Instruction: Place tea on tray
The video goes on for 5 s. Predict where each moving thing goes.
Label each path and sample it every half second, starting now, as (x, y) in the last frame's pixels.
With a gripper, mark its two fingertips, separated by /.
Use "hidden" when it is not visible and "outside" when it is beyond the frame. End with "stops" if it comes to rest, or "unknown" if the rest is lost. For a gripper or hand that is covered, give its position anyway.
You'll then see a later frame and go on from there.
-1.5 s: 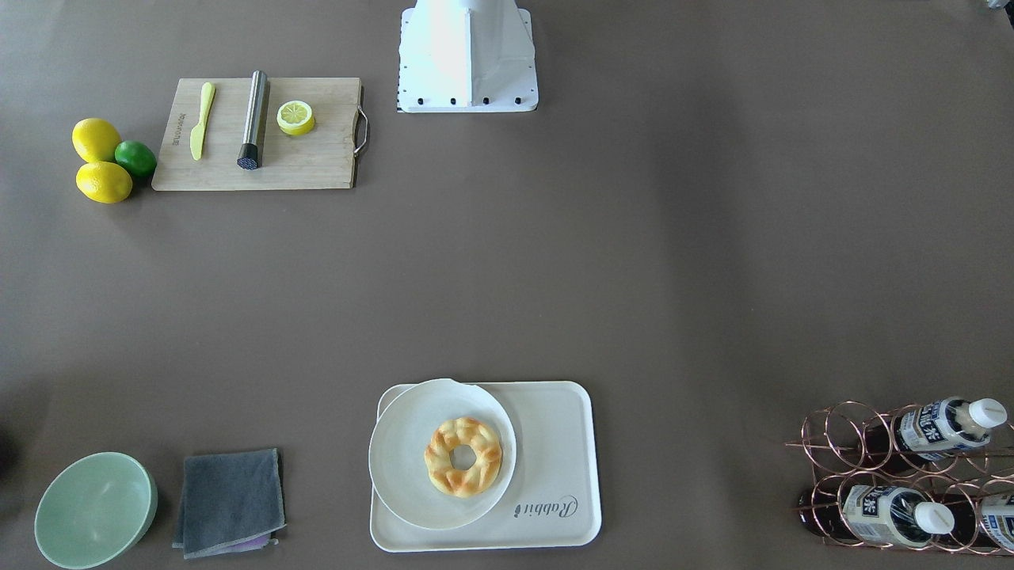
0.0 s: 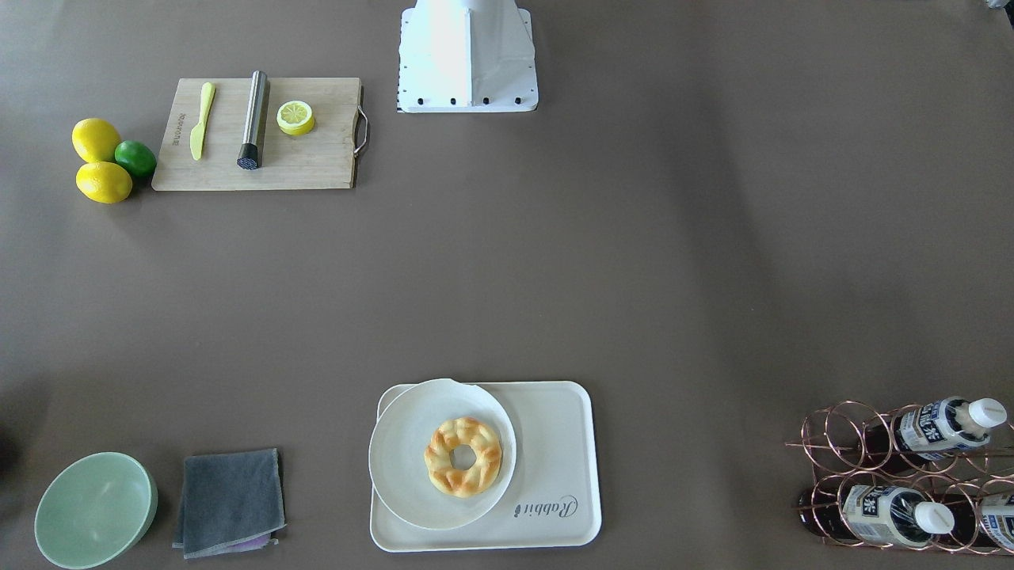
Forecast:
robot's left gripper: outside outside outside outside outside outside outside outside/(980, 341) outside/(942, 378) outside/(944, 408) outside/(947, 413)

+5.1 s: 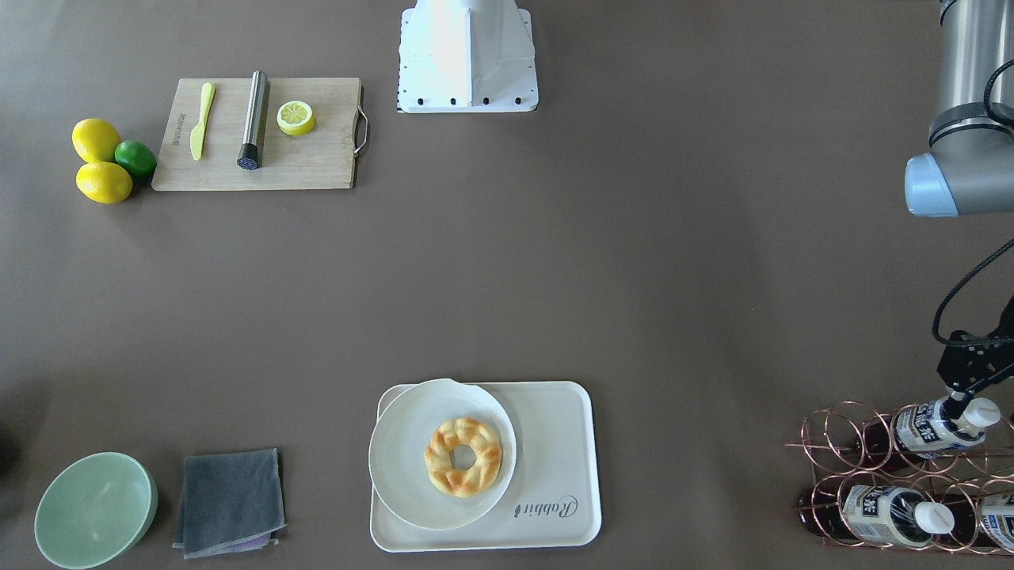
dark tea bottle with white cap: (924, 432) (930, 431) (939, 428) (970, 405) (865, 353) (759, 304) (650, 275) (541, 245) (482, 230) stops
robot's left gripper: outside/(948, 414) (998, 424)/(961, 418) (1006, 427)/(974, 421) outside outside (798, 280)/(763, 273) (554, 213)/(524, 205) (497, 197)/(472, 191) (486, 200)/(462, 194) (495, 206)/(472, 200) (515, 204)/(461, 189)

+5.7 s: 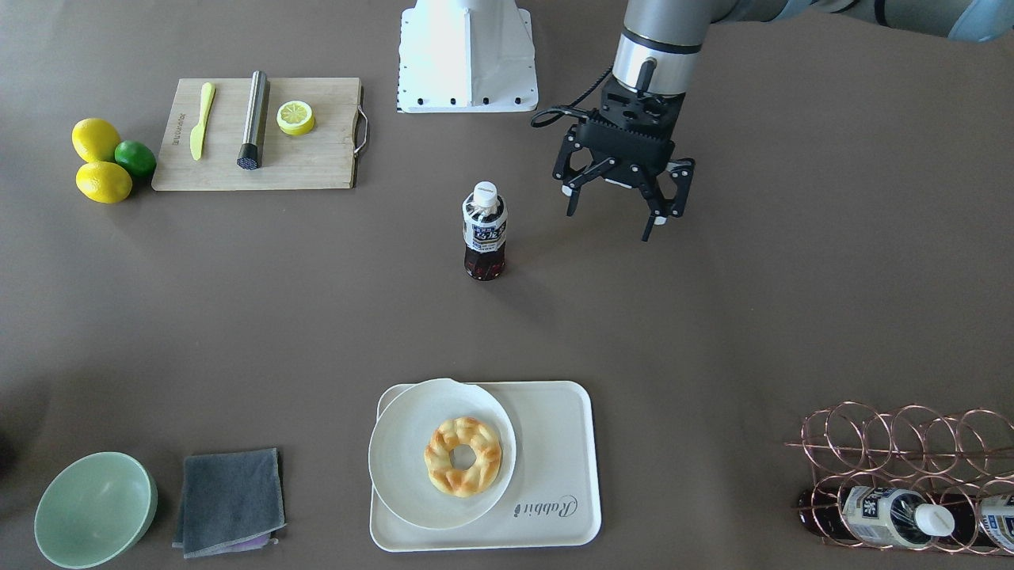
dark tea bottle with white cap: (485, 234) (485, 234) (485, 234) (485, 234) (485, 234) (487, 240) (504, 276) (522, 312) (536, 357) (548, 412) (553, 436)
robot's left gripper: (628, 232)/(562, 210) (833, 255)/(762, 226) (934, 263)/(862, 232) (947, 262)/(875, 232) (952, 256)/(881, 227) (953, 257)/(882, 228) (953, 259)/(883, 230) (969, 257)/(898, 230) outside/(980, 202) outside outside
robot's right gripper: outside (154, 213)/(77, 228) (405, 197)/(334, 206) (500, 193)/(430, 198) (506, 190)/(453, 195) (502, 198)/(461, 201) (500, 203)/(477, 205) (525, 251)/(500, 251) (573, 330)/(545, 330) (586, 398)/(558, 398) (573, 419)/(544, 418)

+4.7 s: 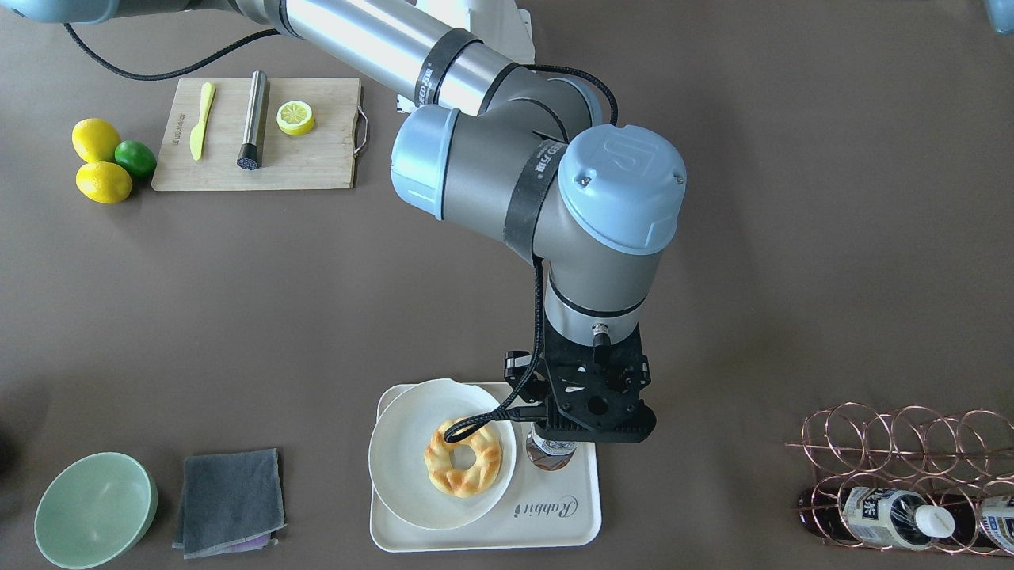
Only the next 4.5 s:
robot's right gripper: (579, 411)/(550, 410) (573, 422)/(544, 421) (590, 418)/(533, 417) (596, 423)/(508, 431) (430, 447)/(333, 468) (162, 455)/(63, 483) outside outside outside outside

